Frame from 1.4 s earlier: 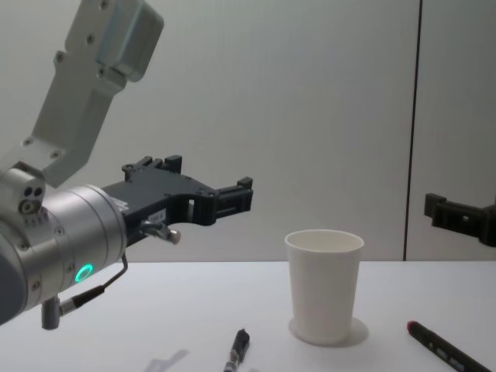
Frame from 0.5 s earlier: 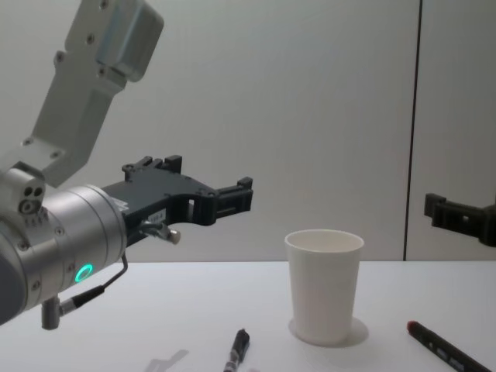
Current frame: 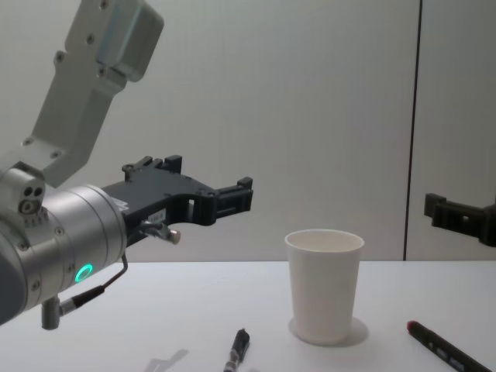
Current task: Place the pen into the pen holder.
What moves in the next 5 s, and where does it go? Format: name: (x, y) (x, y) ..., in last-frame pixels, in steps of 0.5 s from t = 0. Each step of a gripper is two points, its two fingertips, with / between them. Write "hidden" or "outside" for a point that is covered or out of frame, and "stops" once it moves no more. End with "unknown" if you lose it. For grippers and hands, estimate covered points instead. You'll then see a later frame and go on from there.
black marker with red ends: (454, 355) (454, 355) (454, 355) (454, 355) (454, 355) (454, 355) (454, 355) (454, 355) (454, 355) (456, 355) (460, 342)
right gripper: (431, 204)/(494, 194) (429, 213)/(494, 206) (428, 223)/(494, 219) (420, 239)/(486, 236) (407, 265)/(471, 259) (405, 292)/(466, 282) (405, 313)/(464, 301) (401, 323)/(459, 310) (406, 327)/(449, 317) (416, 330)/(437, 322) (420, 315)/(433, 309)

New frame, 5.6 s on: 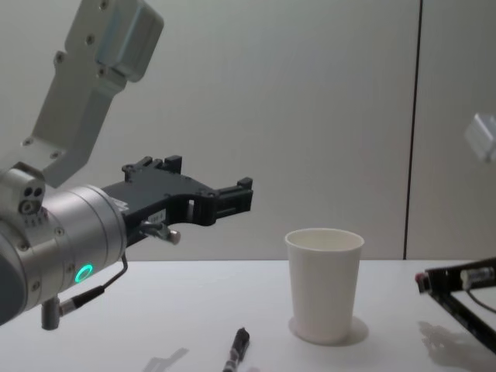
black marker with red ends: (463, 315) (457, 273) (432, 219) (392, 169) (354, 145) (330, 153) (335, 191) (339, 229) (343, 267) (331, 268) (332, 268)
right gripper: (422, 284)/(435, 279) (415, 236)/(428, 231) (392, 180)/(408, 174) (355, 128)/(371, 121) (320, 103)/(336, 96) (298, 113)/(312, 106) (286, 119)/(313, 109) (274, 126)/(313, 111) (262, 132)/(313, 113) (291, 124)/(347, 105) (331, 122)/(394, 104)

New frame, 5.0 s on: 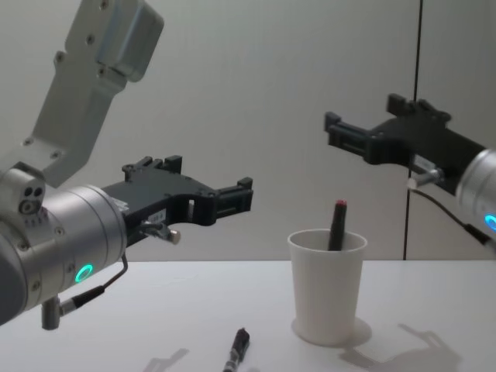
left gripper: (175, 164)/(246, 187) (175, 164)/(246, 187) (175, 164)/(246, 187) (176, 167)/(247, 190) (177, 170)/(247, 194) (177, 205)/(247, 228) (172, 241)/(243, 263) (181, 283)/(253, 302) (190, 325)/(264, 341) (198, 356)/(268, 369) (212, 362)/(256, 370)
right gripper: (331, 122)/(394, 104) (381, 132)/(453, 117) (430, 143)/(494, 129) (456, 150)/(494, 137) (481, 158)/(494, 146) stops

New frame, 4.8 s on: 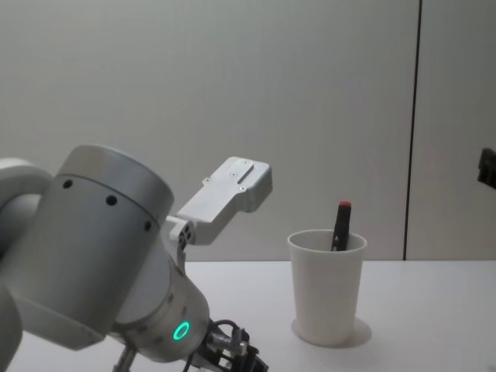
black and clear click pen: (231, 367) (231, 367) (232, 364) (232, 358) (225, 332) (198, 281) (186, 227) (203, 173) (229, 132) (259, 107) (292, 113)
left gripper: (203, 363)/(261, 370) (226, 362)/(249, 367) (231, 358)/(247, 362) (235, 351)/(245, 354) (232, 326)/(243, 329) (208, 281)/(219, 284) (193, 235)/(203, 237) (195, 180)/(206, 182) (217, 141)/(229, 142) (247, 119)/(257, 119) (277, 125)/(288, 127)

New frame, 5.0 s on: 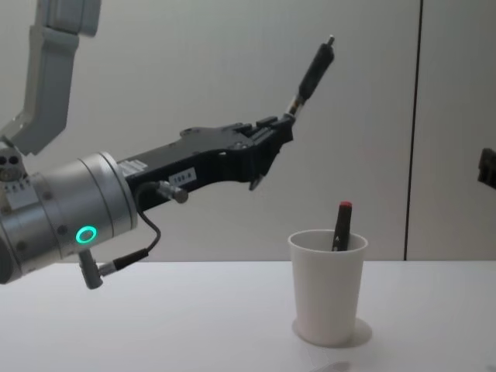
black and clear click pen: (292, 113) (299, 118) (306, 123) stops
left gripper: (277, 125)/(288, 127) (284, 130)/(294, 133) (290, 134)/(300, 138) stops
right gripper: (485, 159)/(494, 147) (471, 155)/(494, 145) (457, 151)/(494, 142) (422, 141)/(470, 135) (373, 127)/(427, 125) (334, 104)/(386, 110) (316, 76)/(356, 91) (315, 66)/(343, 79) (320, 67)/(335, 73) (319, 67)/(332, 70) (319, 66)/(329, 67)

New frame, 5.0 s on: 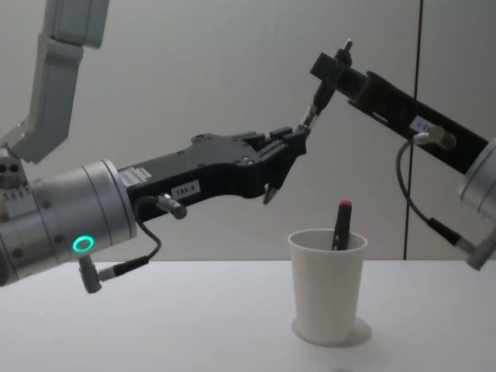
black marker with red ends: (336, 269) (336, 269) (336, 269) (336, 269) (336, 269) (336, 269) (335, 269) (329, 268) (324, 267) stops
black and clear click pen: (307, 122) (319, 119) (330, 115) (337, 111) (354, 114) (360, 112) (359, 126) (333, 205) (312, 269) stops
left gripper: (292, 136)/(302, 139) (282, 134)/(314, 145) (274, 132)/(324, 151) stops
right gripper: (319, 66)/(329, 67) (320, 57)/(332, 58) (323, 50)/(335, 50) (329, 48)/(342, 47) (342, 55)/(356, 49) (345, 58)/(360, 52) (343, 66)/(360, 58) (320, 88)/(345, 80) (298, 108)/(334, 99) (287, 113)/(340, 100) (301, 98)/(358, 86)

